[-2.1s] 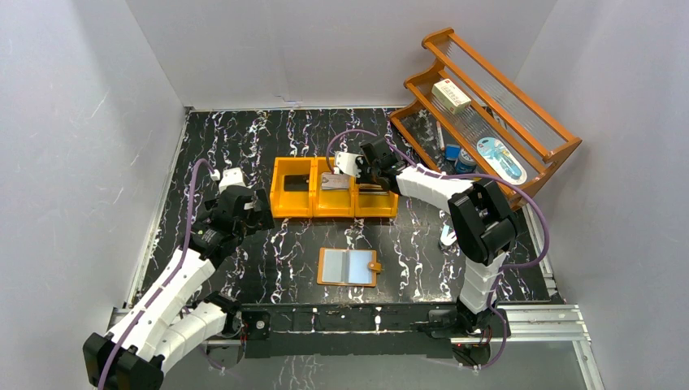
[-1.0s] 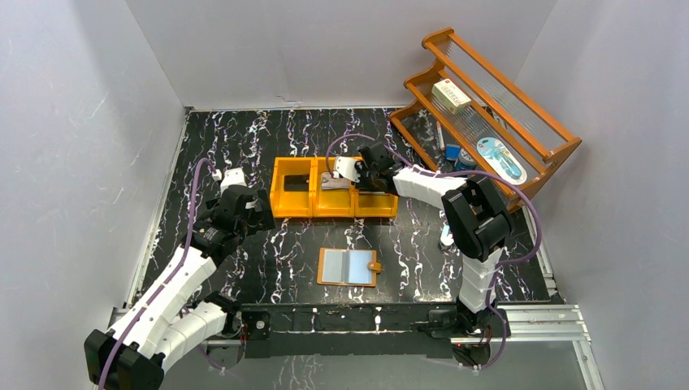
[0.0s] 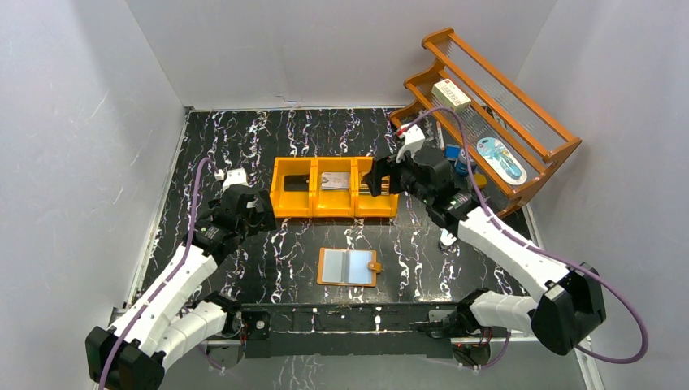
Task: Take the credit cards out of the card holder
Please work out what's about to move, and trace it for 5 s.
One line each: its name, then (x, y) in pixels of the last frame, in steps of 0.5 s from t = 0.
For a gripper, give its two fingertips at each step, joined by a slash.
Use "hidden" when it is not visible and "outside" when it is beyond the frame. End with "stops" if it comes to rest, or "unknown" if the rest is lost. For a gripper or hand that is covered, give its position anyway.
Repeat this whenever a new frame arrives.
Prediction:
left gripper: (273, 228)/(268, 199) (274, 228)/(269, 200) (274, 228)/(268, 200) (272, 227)/(267, 199) (271, 227)/(266, 199) (271, 227)/(266, 199) (272, 227)/(267, 199) (274, 229)/(269, 201) (284, 233)/(282, 208) (307, 249)/(314, 237) (325, 258)/(334, 255)
right gripper: (372, 196)/(366, 179) (356, 232)/(350, 219) (336, 261)/(332, 251) (320, 271)/(317, 264) (321, 271)/(318, 264) (322, 271)/(318, 264) (323, 271)/(320, 264) (330, 270)/(327, 264) (338, 270)/(334, 266) stops

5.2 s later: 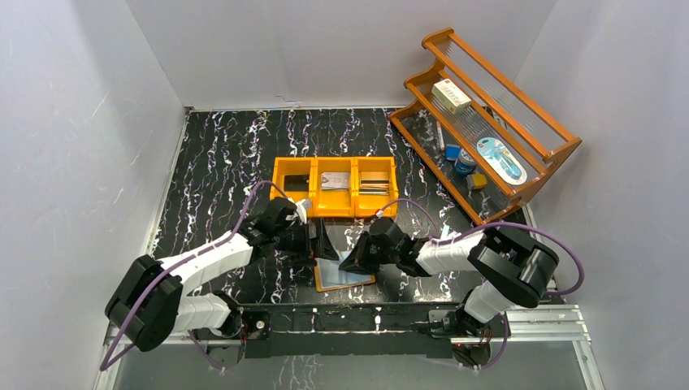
left gripper: (331, 260)/(338, 259) (333, 260)/(342, 260) (334, 260)/(344, 258) (335, 257)/(346, 256) (336, 255)/(348, 253) (337, 256)/(346, 255) (338, 257)/(346, 257) (341, 259)/(347, 259) (344, 263)/(351, 263) (354, 269)/(365, 267) (356, 270)/(371, 267)
right gripper: (343, 270)/(339, 268) (344, 270)/(340, 267) (345, 271)/(341, 267) (347, 271)/(343, 267) (349, 271)/(344, 268) (349, 271)/(344, 268) (349, 271)/(344, 268) (350, 270)/(345, 265) (365, 264)/(353, 254) (382, 261)/(369, 245) (384, 260)/(370, 245)

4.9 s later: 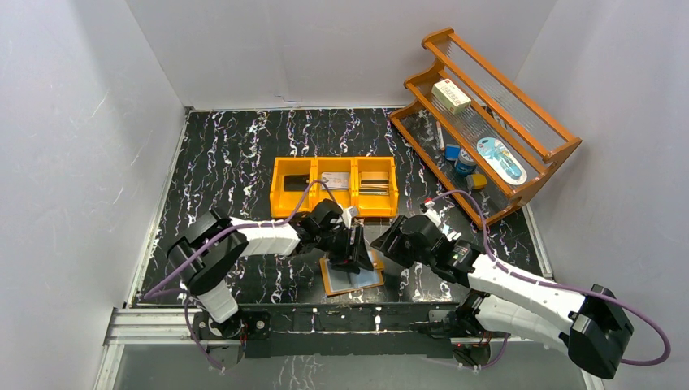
left gripper: (358, 273)/(374, 269) (340, 251)/(353, 246) (276, 239)/(290, 232) (272, 241)/(286, 232) (275, 243)/(290, 232) (283, 243)/(300, 232) (292, 242)/(312, 232) (298, 244)/(318, 233) (305, 246)/(325, 236) (325, 250)/(343, 246) (340, 255)/(352, 253)
right gripper: (384, 260)/(370, 245) (380, 263)/(367, 248) (344, 265)/(330, 261) (332, 273)/(324, 266) (334, 275)/(325, 269) (343, 273)/(330, 269) (347, 273)/(331, 269) (352, 273)/(335, 268) (355, 273)/(338, 268) (357, 273)/(342, 267) (358, 273)/(343, 266)

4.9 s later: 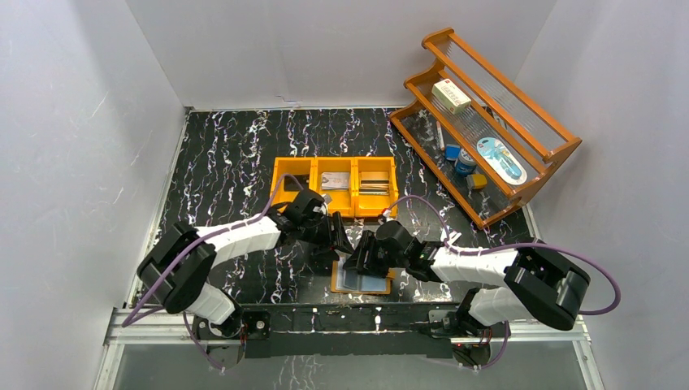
orange card holder: (362, 275) (362, 275) (357, 274) (344, 265) stops
left gripper: (339, 254)/(353, 252) (342, 258)/(349, 257) (335, 256)/(342, 255) (332, 247)/(337, 247) (332, 248)/(345, 249) (343, 257)/(360, 256) (329, 243)/(348, 242) (325, 248)/(344, 245) (325, 258)/(346, 251) (334, 265)/(350, 260) (341, 270)/(350, 266)
right gripper: (358, 273)/(343, 266) (358, 273)/(343, 266) (358, 270)/(340, 262) (372, 263)/(358, 252) (377, 266)/(364, 252) (378, 266)/(366, 253) (375, 265)/(365, 254) (367, 268)/(358, 261) (360, 271)/(351, 267) stops

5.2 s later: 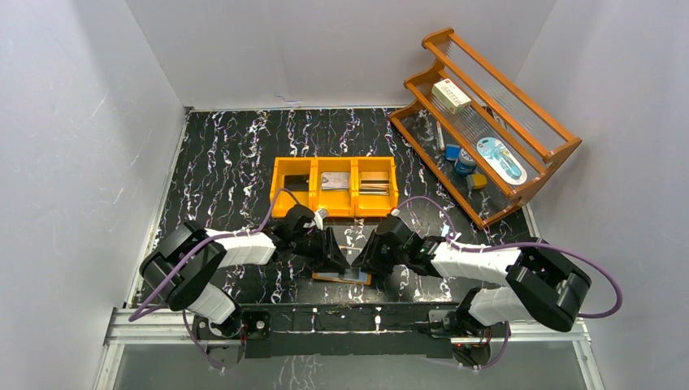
black credit card: (347, 263) (347, 263) (343, 262) (342, 261) (339, 258) (330, 248) (332, 238) (335, 239) (337, 240) (336, 237) (334, 234)
left gripper: (343, 270)/(350, 267) (340, 269)/(344, 266) (336, 267)/(339, 265) (336, 266)/(339, 264) (334, 263)/(337, 260) (327, 254)/(330, 252) (328, 244)/(331, 241) (331, 245)/(334, 242) (331, 244)/(334, 241) (334, 235)/(337, 231) (332, 231)/(335, 227)
right gripper: (361, 270)/(352, 265) (361, 270)/(352, 265) (359, 269)/(350, 263) (354, 265)/(344, 258) (353, 265)/(344, 260) (356, 263)/(341, 256) (351, 249)/(338, 241) (344, 236)/(336, 230) stops

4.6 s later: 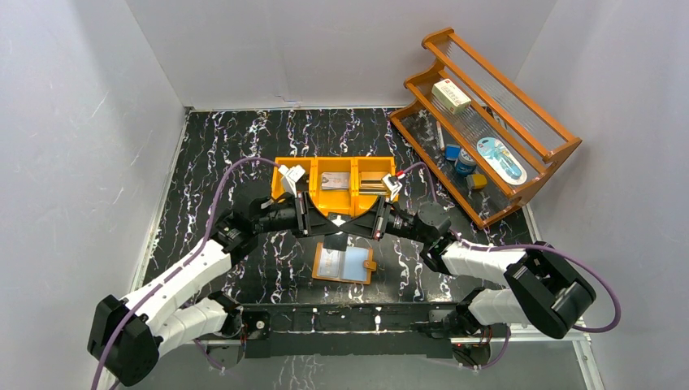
black credit card: (336, 236) (333, 233) (312, 217) (289, 198) hidden hidden hidden hidden hidden hidden (300, 184)
left gripper: (335, 233)/(338, 229) (331, 230)/(335, 227) (310, 218)/(314, 216) (286, 205)/(291, 203) (288, 199)/(292, 197) (290, 195)/(294, 193) (292, 192)/(296, 190) (294, 192)/(299, 189) (297, 192)/(301, 189) (297, 189)/(306, 179) (295, 183)/(311, 160)
right gripper: (346, 233)/(339, 228) (347, 238)/(340, 233) (354, 239)/(347, 233) (361, 239)/(354, 233) (360, 241)/(353, 235) (364, 245)/(357, 239) stops

